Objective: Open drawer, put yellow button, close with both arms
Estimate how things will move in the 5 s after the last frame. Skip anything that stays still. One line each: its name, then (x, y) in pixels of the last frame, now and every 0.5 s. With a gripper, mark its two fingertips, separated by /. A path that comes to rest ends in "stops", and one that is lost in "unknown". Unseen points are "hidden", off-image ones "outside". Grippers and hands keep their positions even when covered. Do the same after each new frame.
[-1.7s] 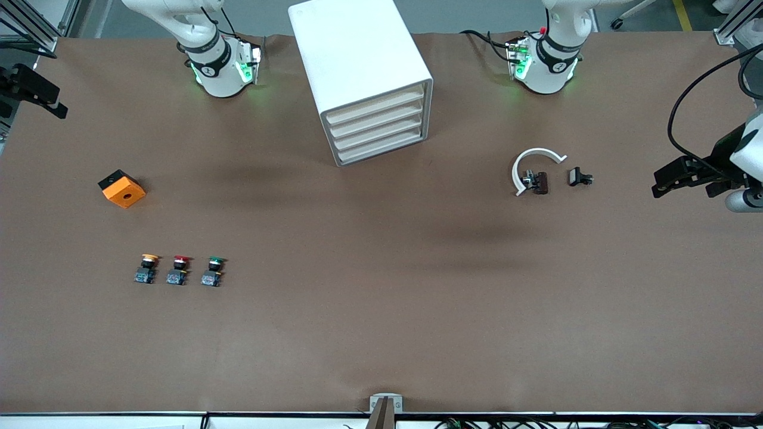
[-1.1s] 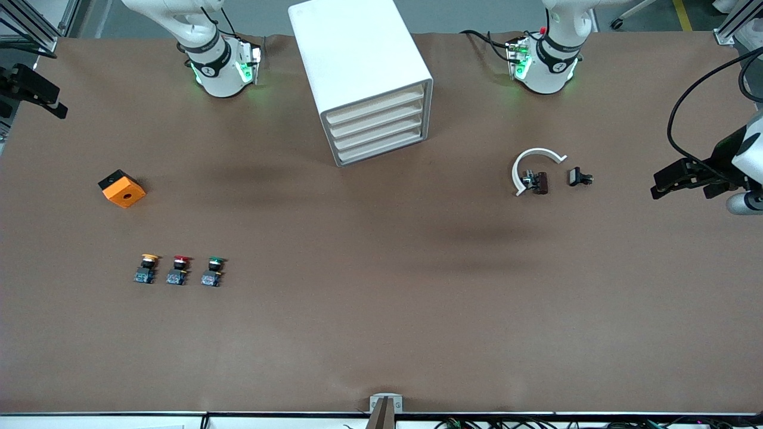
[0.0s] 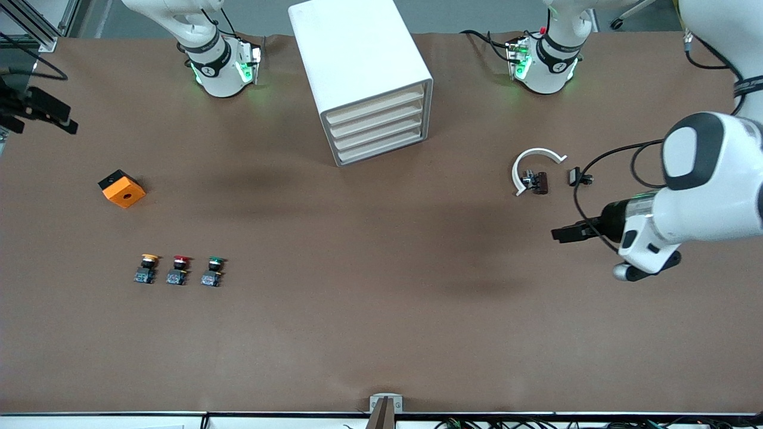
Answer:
yellow push button: (147, 268) (147, 268) (147, 268) (147, 268) (147, 268) (147, 268) (147, 268) (147, 269) (147, 269) (154, 253) (171, 231)
robot's left gripper: (555, 235)/(587, 224) (510, 235)/(538, 216) (469, 208)/(496, 186) (444, 189)/(464, 158) (433, 162)/(446, 132) (423, 146)/(433, 118) (413, 130)/(419, 112) (403, 120)/(407, 103) (396, 108)/(398, 95) (395, 94)/(395, 92) (397, 98)/(398, 95)
robot's right gripper: (23, 127)/(73, 128) (39, 168)/(85, 171) (43, 206)/(85, 211) (79, 252)/(114, 257) (113, 269)/(144, 275) (126, 269)/(155, 273) (129, 270)/(158, 274) (133, 271)/(158, 274) (141, 273)/(154, 274) (133, 254)/(146, 256) (163, 233)/(177, 236)

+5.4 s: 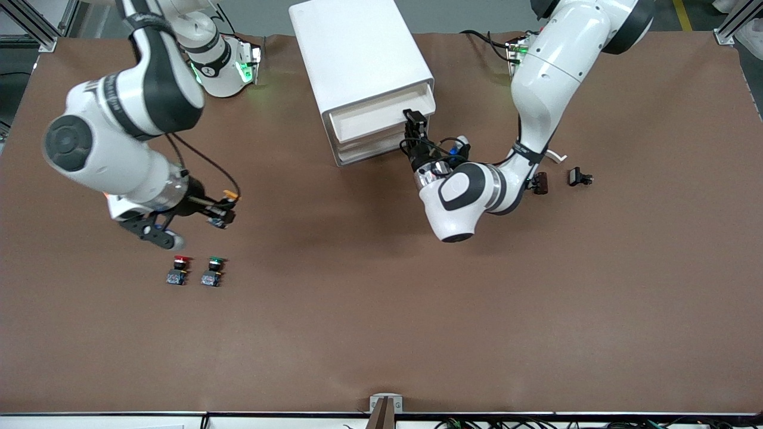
yellow push button: (224, 210) (288, 178) (344, 144) (374, 124) (393, 124) (397, 128) stops
white cabinet drawer: (371, 87) (378, 105) (380, 111) stops
robot's left gripper: (405, 112)/(405, 109) (417, 132)/(417, 128) (419, 136)/(421, 131) (421, 149)/(428, 127) (436, 168)/(454, 141) (453, 184)/(480, 161) (454, 220)/(483, 201) (458, 249)/(487, 232) (444, 256)/(474, 240) (430, 242)/(463, 229) (410, 217)/(444, 204)
robot's right gripper: (218, 211)/(232, 217) (283, 178)/(296, 187) (338, 144)/(350, 154) (364, 121)/(376, 130) (384, 125)/(394, 134) (389, 125)/(399, 135) (386, 113)/(411, 135) (334, 137)/(368, 157) (213, 173)/(255, 183) (94, 184)/(140, 185) (39, 182)/(86, 184)

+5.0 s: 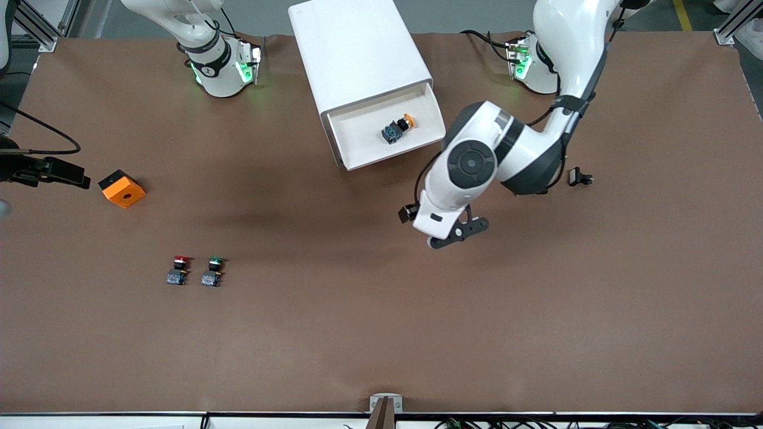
white cabinet drawer: (380, 111) (380, 111) (380, 111) (378, 107) (378, 106) (377, 104) (375, 99) (371, 89) (366, 76) (363, 64) (361, 59)
robot's left gripper: (410, 217)/(444, 204) (396, 189)/(429, 177) (375, 161)/(409, 152) (371, 156)/(405, 146) (379, 166)/(412, 155) (380, 166)/(413, 154) (376, 158)/(409, 148) (369, 147)/(401, 136) (360, 137)/(391, 123) (353, 128)/(383, 114) (353, 130)/(382, 114)
robot's right gripper: (39, 182)/(86, 184) (34, 181)/(81, 184) (31, 161)/(78, 164) (3, 127)/(54, 130) (13, 115)/(63, 117) (18, 105)/(67, 107) stops

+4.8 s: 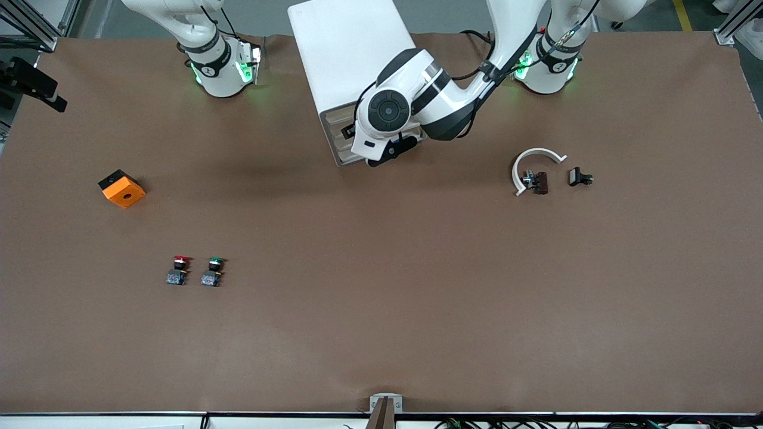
robot's left gripper: (353, 129)/(382, 113) (361, 147)/(390, 131) (409, 190)/(442, 174) (480, 189)/(515, 181) (555, 185)/(591, 184) (603, 187)/(642, 185) (625, 190)/(666, 188) (626, 190)/(669, 189) (628, 191)/(671, 189) (630, 181)/(675, 180) (644, 165)/(692, 164)

